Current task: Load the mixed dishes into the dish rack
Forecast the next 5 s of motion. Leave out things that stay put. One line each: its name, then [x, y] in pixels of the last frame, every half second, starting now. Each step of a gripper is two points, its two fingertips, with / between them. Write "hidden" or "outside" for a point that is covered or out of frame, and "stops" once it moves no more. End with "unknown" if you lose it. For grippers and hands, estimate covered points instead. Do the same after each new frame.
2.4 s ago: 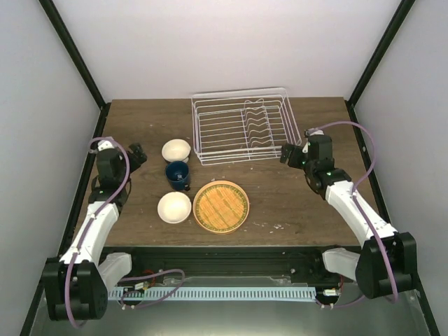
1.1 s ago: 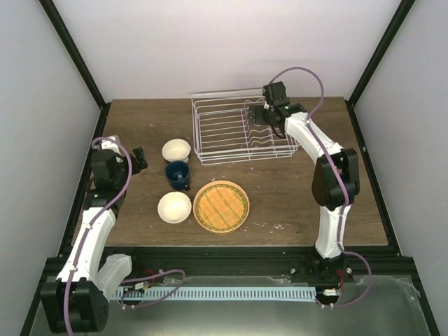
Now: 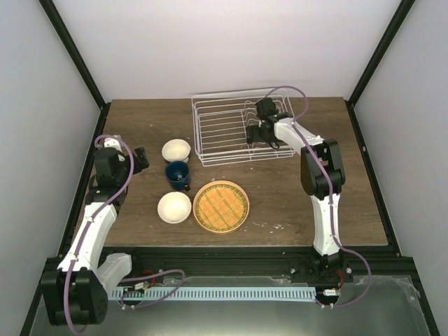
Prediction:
white wire dish rack: [246, 128] [249, 133] [258, 143] stops
teal and white bowl: [176, 151] [176, 151] [176, 151] [176, 151] [176, 151] [176, 151] [176, 151] [176, 151] [178, 150] [180, 143] [183, 138]
robot's left gripper: [119, 156]/[143, 148] [121, 156]/[144, 149] [120, 156]/[144, 147] [119, 155]/[142, 147] [129, 154]/[151, 146] [145, 142]/[167, 138] [151, 148]/[172, 145] [153, 148]/[174, 145] [166, 149]/[166, 149] [166, 145]/[166, 145] [168, 136]/[169, 136]
robot's right gripper: [250, 139]/[272, 137] [254, 150]/[276, 148] [264, 164]/[287, 164] [264, 159]/[288, 160] [263, 144]/[289, 145] [255, 156]/[280, 154] [255, 159]/[280, 157] [255, 161]/[281, 159] [256, 160]/[281, 158] [246, 164]/[270, 163] [231, 161]/[248, 159]

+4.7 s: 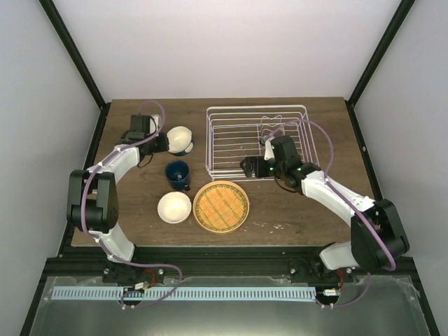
teal and white bowl: [180, 141] [185, 138] [197, 147] [204, 151] [204, 151] [204, 150] [203, 149] [204, 147] [214, 130] [239, 125] [249, 122]
robot's left gripper: [166, 140]/[166, 140] [172, 137]/[172, 137] [185, 147]/[185, 147] [192, 149]/[192, 149] [192, 149]/[192, 149] [192, 148]/[193, 147] [187, 146]/[205, 146] [171, 140]/[193, 139] [133, 149]/[157, 141] [126, 145]/[152, 137] [126, 147]/[152, 140]
robot's right gripper: [240, 164]/[261, 163] [225, 159]/[240, 156] [211, 158]/[224, 155] [204, 159]/[216, 158] [204, 158]/[214, 157] [204, 157]/[213, 157] [203, 155]/[212, 153] [203, 152]/[214, 150] [213, 136]/[227, 133] [233, 124]/[251, 119] [243, 131]/[259, 123]

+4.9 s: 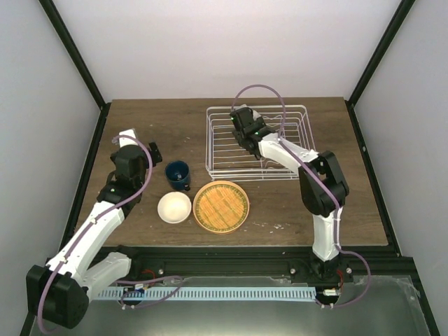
teal and white bowl: [249, 122] [248, 122] [248, 124] [245, 128] [241, 133] stops
robot's left gripper: [126, 147]/[152, 140] [126, 148]/[152, 141] [127, 149]/[153, 141] [127, 149]/[153, 142] [128, 150]/[154, 143] [133, 153]/[158, 148] [136, 175]/[160, 169] [140, 196]/[162, 190] [152, 210]/[173, 205] [161, 220]/[168, 217] [167, 217]/[169, 217]
robot's right gripper: [243, 131]/[259, 124] [242, 133]/[255, 123] [243, 134]/[255, 123] [240, 136]/[256, 121] [233, 145]/[250, 130] [228, 140]/[248, 126] [232, 146]/[257, 138] [233, 151]/[259, 145] [234, 151]/[260, 146] stops

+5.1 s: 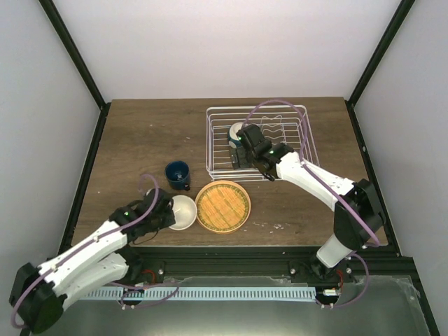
cream white bowl: [180, 213] [185, 191] [207, 160] [212, 164] [215, 167] [218, 169] stops
robot's left gripper: [168, 216]/[170, 215] [173, 192]/[174, 192] [194, 156]/[196, 156] [203, 159]/[204, 159] [207, 162]/[209, 162] stops
robot's right gripper: [234, 156]/[259, 150] [223, 159]/[245, 153] [234, 164]/[245, 159] [231, 170]/[236, 164] [229, 167]/[234, 163] [229, 168]/[232, 165] [227, 169]/[229, 167] [226, 168]/[229, 166] [222, 172]/[227, 169] stops

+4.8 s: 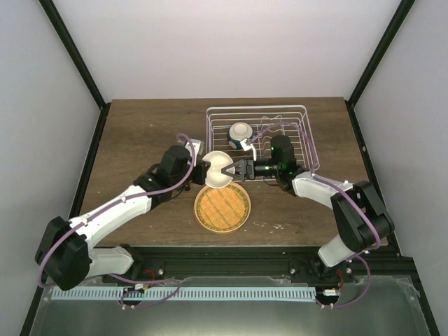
cream white bowl: [218, 169] [219, 170] [222, 156] [233, 140] [242, 141] [239, 146] [238, 148] [236, 148] [233, 150] stops
robot's left gripper: [208, 163]/[210, 164] [209, 164]/[213, 164] [203, 162]/[212, 164] [179, 160]/[193, 162] [173, 163]/[188, 164] [173, 163]/[188, 164] [174, 164]/[188, 164] [174, 164]/[188, 165] [175, 164]/[189, 165] stops
robot's right gripper: [222, 171]/[226, 169] [223, 171]/[227, 169] [225, 164]/[232, 162] [231, 142]/[244, 138] [233, 146]/[250, 140] [231, 149]/[245, 139] [236, 154]/[247, 141] [235, 154]/[246, 138] [230, 154]/[243, 137] [228, 162]/[242, 143] [225, 170]/[239, 149]

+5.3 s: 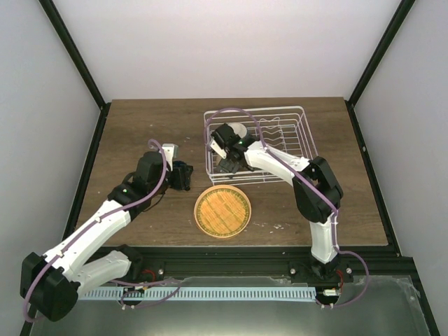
white wire dish rack: [259, 146] [258, 146] [256, 145] [256, 143] [258, 137] [260, 130] [260, 128] [260, 127] stops
teal and white bowl: [237, 134] [235, 134] [233, 133] [233, 131] [233, 127] [233, 121] [233, 119] [233, 118] stops
cream white bowl: [232, 154] [231, 154] [228, 152] [227, 150] [230, 146] [232, 140] [232, 138] [232, 136] stops
robot's left gripper: [179, 167]/[192, 168] [180, 167]/[194, 168] [181, 168]/[195, 169] [183, 169]/[196, 171] [186, 168]/[199, 170] stops
robot's right gripper: [225, 169]/[238, 149] [225, 169]/[237, 148] [222, 165]/[235, 145] [220, 161]/[233, 140] [228, 152]/[243, 133] [227, 147]/[243, 129] [228, 144]/[242, 127] [229, 140]/[244, 123] [230, 136]/[246, 121] stops

